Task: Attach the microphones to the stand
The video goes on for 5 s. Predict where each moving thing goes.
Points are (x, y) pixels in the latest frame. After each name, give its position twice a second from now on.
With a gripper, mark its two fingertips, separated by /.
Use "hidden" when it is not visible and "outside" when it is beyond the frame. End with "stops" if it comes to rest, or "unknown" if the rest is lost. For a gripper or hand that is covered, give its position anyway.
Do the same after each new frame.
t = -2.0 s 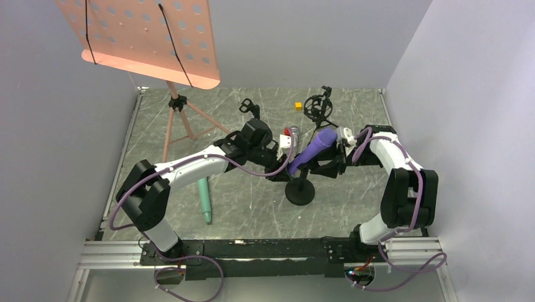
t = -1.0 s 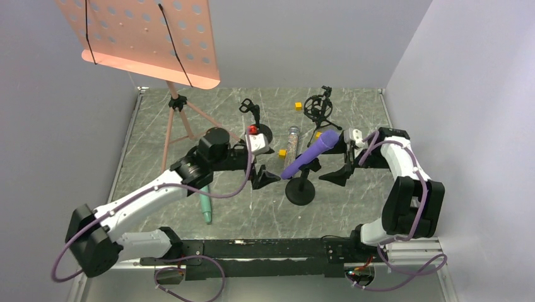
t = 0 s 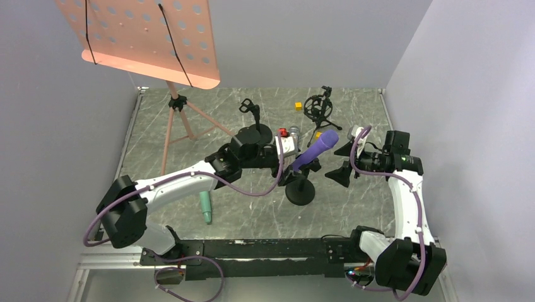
purple microphone: (311, 154) (311, 154) (313, 154) (314, 154) (308, 133) (295, 99) (292, 81) (287, 70) (284, 73) (279, 71) (278, 71)
black round-base microphone stand: (302, 184) (302, 184) (302, 184) (300, 186) (296, 169) (288, 139) (284, 120) (280, 106) stops
robot's left gripper: (300, 151)/(305, 176) (306, 153)/(310, 168) (306, 156)/(310, 169) (306, 158)/(309, 169) (306, 139)/(311, 149) (287, 102)/(295, 110) (288, 84)/(296, 91) (281, 73)/(289, 79) (279, 76)/(287, 82) (270, 68)/(289, 78) (263, 70)/(285, 81)

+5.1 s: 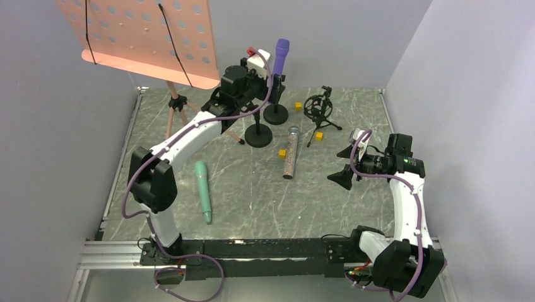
black round-base microphone stand: (257, 128) (257, 128) (257, 128) (257, 128) (257, 129) (260, 147) (265, 181) (268, 194) stops
robot's left gripper: (263, 76)/(285, 87) (267, 113)/(286, 127) (249, 129)/(269, 134) (249, 131)/(267, 133) (257, 120)/(263, 120) (259, 140)/(263, 142) (274, 182)/(276, 187) (274, 189)/(275, 194) (262, 169)/(272, 190) (220, 153)/(241, 165) (237, 185)/(244, 188)
robot's right gripper: (328, 176)/(337, 155) (330, 172)/(341, 152) (330, 171)/(341, 151) (330, 170)/(341, 151) (330, 171)/(341, 151) (330, 171)/(341, 151) (330, 171)/(341, 151) (330, 171)/(341, 151) (330, 172)/(340, 152) (311, 190)/(314, 166) (289, 191)/(293, 169)

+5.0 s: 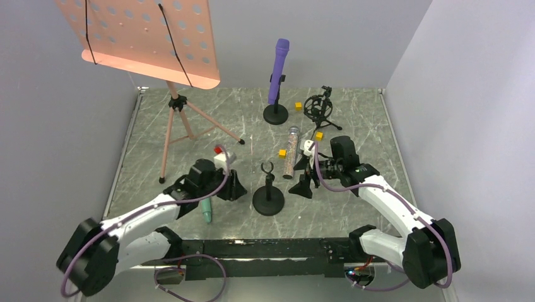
black round-base microphone stand: (268, 194) (272, 192) (278, 189) stops
mint green microphone: (203, 191) (203, 191) (203, 191) (203, 191) (203, 191) (203, 191) (203, 191) (204, 191) (214, 186) (243, 168) (278, 147)
robot's left gripper: (240, 189)/(246, 191) (265, 201)/(268, 203) (273, 193)/(278, 196) (240, 176)/(258, 186) (199, 183)/(221, 180) (197, 184)/(220, 182) (191, 191)/(212, 187) (200, 184)/(208, 183) (213, 179)/(221, 179) (241, 167)/(247, 173) (282, 142)/(286, 151)
robot's right gripper: (288, 191)/(293, 169) (287, 183)/(296, 164) (291, 185)/(298, 164) (293, 193)/(296, 170) (299, 184)/(305, 161) (300, 183)/(306, 161) (300, 183)/(306, 161) (300, 183)/(306, 161) (301, 183)/(306, 161) (306, 182)/(312, 160) (306, 174)/(307, 148)

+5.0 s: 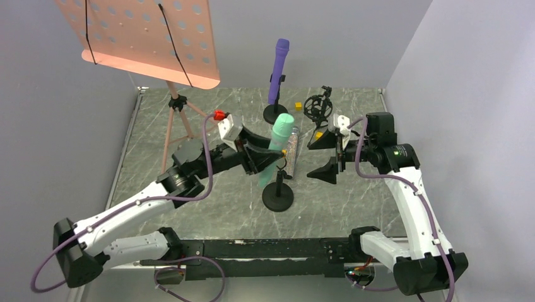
mint green microphone: (277, 148) (302, 135) (309, 132) (309, 136) (308, 143) (299, 147) (283, 155) (253, 170) (238, 180) stops
robot's left gripper: (280, 143)/(284, 152) (308, 128)/(313, 136) (314, 126)/(318, 133) (306, 123)/(311, 138) (313, 134)/(316, 152) (317, 142)/(318, 148) (302, 148)/(304, 154) (253, 166)/(257, 173) (242, 175)/(247, 181) stops
robot's right gripper: (307, 174)/(308, 148) (303, 166)/(302, 145) (302, 155)/(301, 147) (302, 163)/(301, 156) (302, 166)/(302, 160) (302, 166)/(302, 160) (304, 174)/(305, 151) (301, 181)/(296, 158) (289, 176)/(280, 156) (292, 178)/(284, 163) (291, 174)/(287, 166)

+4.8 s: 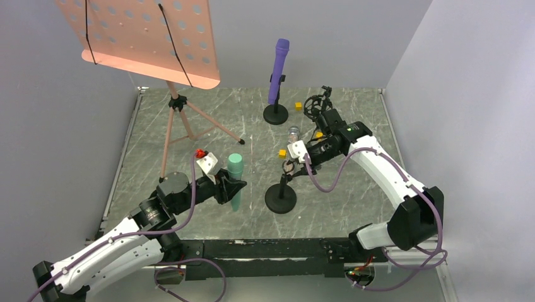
black round-base microphone stand: (282, 191) (279, 194) (276, 197) (270, 197) (267, 199) (267, 199) (267, 199) (267, 199) (268, 188) (271, 184) (272, 185)
robot's right gripper: (291, 177)/(287, 165) (291, 174)/(289, 167) (285, 183)/(284, 178) (277, 173)/(277, 170) (278, 197)/(274, 182) (294, 190)/(289, 169) (286, 176)/(284, 163) (276, 179)/(275, 175) (275, 166)/(275, 166) (276, 168)/(278, 153) (290, 156)/(291, 149)

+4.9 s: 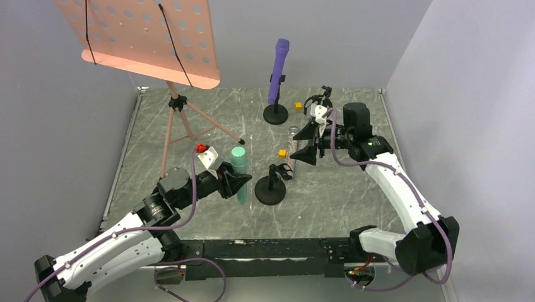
mint green microphone: (240, 174) (241, 174) (242, 174) (242, 174) (247, 165) (262, 144) (269, 139) (270, 143) (271, 147) (272, 150) (274, 152)
robot's left gripper: (246, 168)/(251, 175) (247, 169)/(253, 176) (248, 168)/(253, 175) (248, 168)/(253, 175) (249, 165)/(255, 172) (271, 133)/(276, 140) (279, 128)/(284, 134) (277, 137)/(282, 142) (275, 139)/(280, 143) (280, 141)/(285, 146) (280, 147)/(284, 153)
robot's right gripper: (289, 156)/(292, 139) (290, 170)/(289, 170) (287, 173)/(287, 173) (291, 171)/(291, 171) (287, 172)/(287, 172) (287, 175)/(287, 170) (287, 175)/(287, 169) (286, 175)/(287, 169) (287, 176)/(287, 169) (287, 177)/(288, 168) (292, 186)/(292, 168)

